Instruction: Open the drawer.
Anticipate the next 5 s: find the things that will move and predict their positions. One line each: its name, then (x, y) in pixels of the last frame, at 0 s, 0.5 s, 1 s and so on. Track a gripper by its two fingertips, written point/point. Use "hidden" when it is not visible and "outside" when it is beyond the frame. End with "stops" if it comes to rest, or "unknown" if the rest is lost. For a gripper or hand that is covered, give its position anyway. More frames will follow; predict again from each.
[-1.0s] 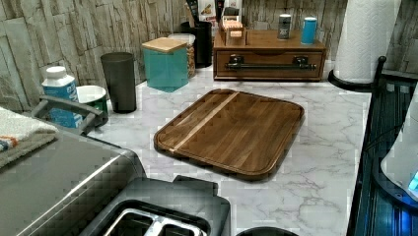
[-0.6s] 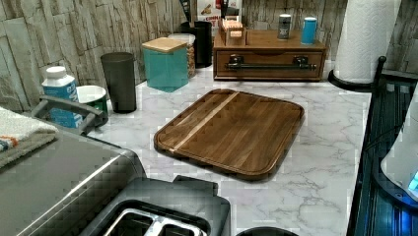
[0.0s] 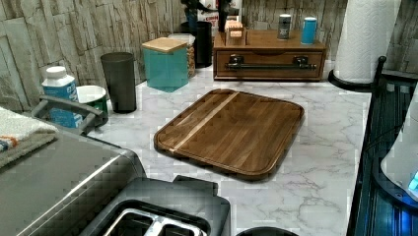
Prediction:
wooden drawer with black handle: (266, 58) (266, 58) (266, 58) (266, 58) (266, 58) (266, 58) (266, 58) (267, 59) (268, 61) (271, 68) (273, 73)
black robot gripper: (194, 36)/(222, 33) (221, 48)/(235, 41) (248, 61)/(248, 50) (263, 59)/(266, 48) (270, 66)/(273, 56) (269, 79)/(272, 66) (269, 89)/(273, 73) (270, 88)/(273, 73) (270, 89)/(273, 74) (275, 97)/(278, 82) (277, 102)/(280, 87)

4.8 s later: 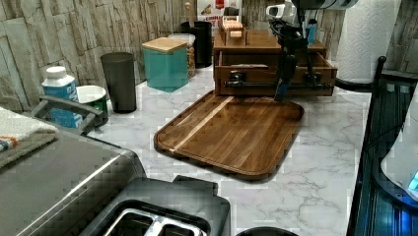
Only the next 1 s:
black robot gripper: (278, 101)/(281, 86) (274, 103)/(278, 88) (270, 105)/(274, 89)

